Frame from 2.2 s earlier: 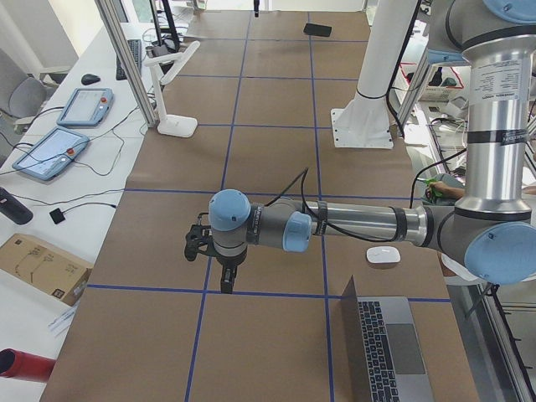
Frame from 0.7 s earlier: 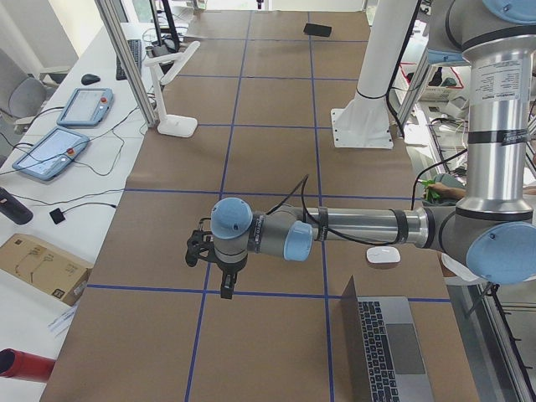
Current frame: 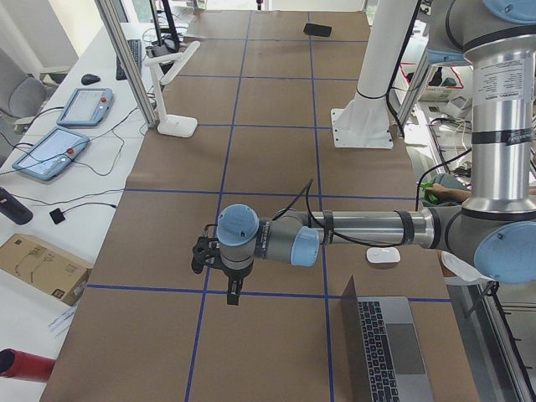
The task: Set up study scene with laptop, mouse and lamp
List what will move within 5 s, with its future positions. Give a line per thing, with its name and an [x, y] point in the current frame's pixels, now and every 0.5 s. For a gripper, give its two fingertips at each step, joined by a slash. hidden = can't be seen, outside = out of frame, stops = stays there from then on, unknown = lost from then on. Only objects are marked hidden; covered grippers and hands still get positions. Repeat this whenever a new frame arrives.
grey laptop: [382, 348] [382, 348] [382, 348] [382, 348] [382, 348] [382, 348] [382, 348] [382, 348] [382, 348] [382, 348] [340, 322]
robot's left gripper: [234, 297]/[239, 267] [242, 304]/[242, 273] [264, 333]/[251, 300] [313, 332]/[288, 306] [347, 331]/[314, 309] [359, 331]/[325, 314] [373, 332]/[337, 320] [382, 343]/[347, 334] [381, 338]/[349, 332] [374, 335]/[351, 331] [348, 330]/[347, 329]
robot's right gripper: [260, 10]/[262, 3] [260, 12]/[262, 5] [259, 13]/[260, 7] [261, 18]/[261, 11] [263, 20]/[261, 13] stops

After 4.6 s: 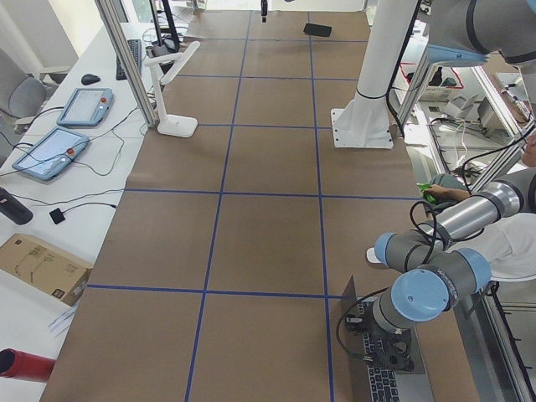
grey laptop: [382, 348] [328, 314] [275, 280] [235, 236] [232, 175] [236, 160] [239, 144] [241, 133] [238, 135] stops
robot's left gripper: [371, 334]/[353, 331] [337, 326]/[336, 326] [263, 281]/[261, 281] [215, 188]/[213, 187] [221, 117]/[220, 117] [237, 90]/[236, 89] [227, 92]/[226, 92] [220, 98]/[220, 98] [217, 100]/[216, 100] [214, 104]/[213, 103] [213, 104]/[212, 104]

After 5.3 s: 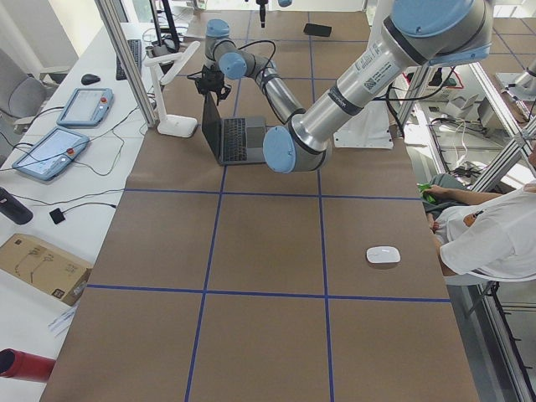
robot's left gripper: [215, 105]/[209, 104] [230, 108]/[214, 102] [247, 121]/[231, 111] [248, 122]/[231, 112] [247, 121]/[230, 110] [247, 120]/[229, 109] [246, 119]/[229, 108] stops
robot's right gripper: [263, 27]/[263, 21] [263, 27]/[263, 22] [270, 27]/[269, 22] [284, 22]/[278, 19] [299, 19]/[290, 19] [307, 24]/[299, 26] [308, 26]/[301, 28] [308, 26]/[301, 28] [308, 24]/[301, 26] [309, 20]/[301, 22] [312, 21]/[304, 23]

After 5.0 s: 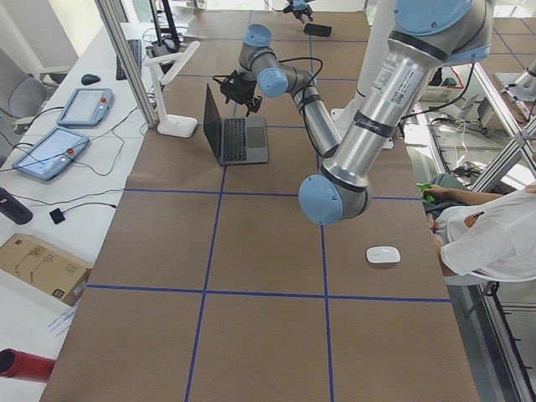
black mouse pad: [317, 29] [317, 29] [318, 29] [318, 29] [318, 29] [318, 29] [318, 29] [318, 29] [304, 31] [285, 33] [265, 35]
robot's right gripper: [312, 21]/[304, 23] [313, 21]/[305, 23] [312, 22]/[304, 24] [313, 23]/[306, 25] [314, 23]/[307, 25] [316, 24]/[310, 26] [313, 27]/[312, 27] [310, 27]/[310, 27] [298, 26]/[298, 26] [280, 24]/[280, 24] [261, 25]/[261, 25]

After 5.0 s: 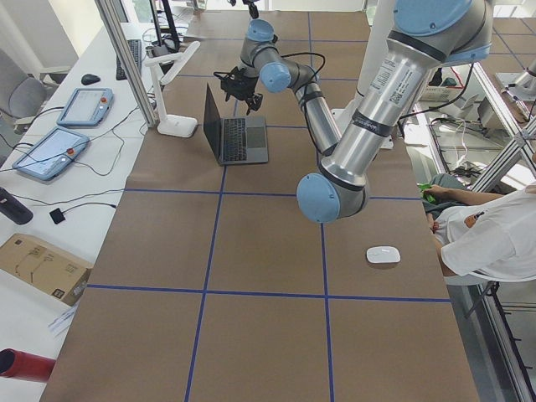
black mouse pad: [265, 35] [258, 44] [252, 53] [247, 64] [243, 77] [241, 84] [241, 87] [241, 91] stops
robot's left gripper: [247, 114]/[228, 102] [246, 116]/[227, 103] [245, 117]/[226, 104] [243, 117]/[224, 104] [242, 116]/[223, 103] [242, 115]/[223, 102] [243, 115]/[223, 102] [243, 115]/[223, 102] [244, 115]/[225, 101] [248, 122]/[231, 107] [263, 143]/[253, 126]
robot's right gripper: [260, 26]/[260, 26] [251, 45]/[251, 45] [244, 60]/[244, 60] [239, 71]/[239, 71] [234, 77]/[234, 77] [231, 79]/[231, 81] [228, 80]/[229, 83] [224, 79]/[226, 82] [225, 74]/[228, 77] [240, 65]/[242, 66] [247, 47]/[248, 45]

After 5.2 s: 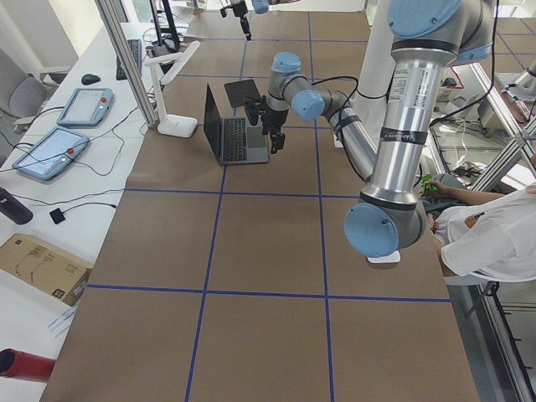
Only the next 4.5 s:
robot's left gripper: [272, 153]/[264, 136] [299, 193]/[295, 174] [319, 216]/[316, 195] [327, 220]/[323, 201] [341, 235]/[336, 214] [349, 251]/[344, 229] [357, 257]/[352, 235] [366, 258]/[361, 236] [371, 263]/[365, 241] [376, 261]/[370, 239]
robot's right gripper: [249, 41]/[250, 38] [256, 30]/[255, 24] [257, 29]/[255, 22] [256, 28]/[254, 22] [256, 28]/[254, 22] [256, 29]/[254, 22] stops

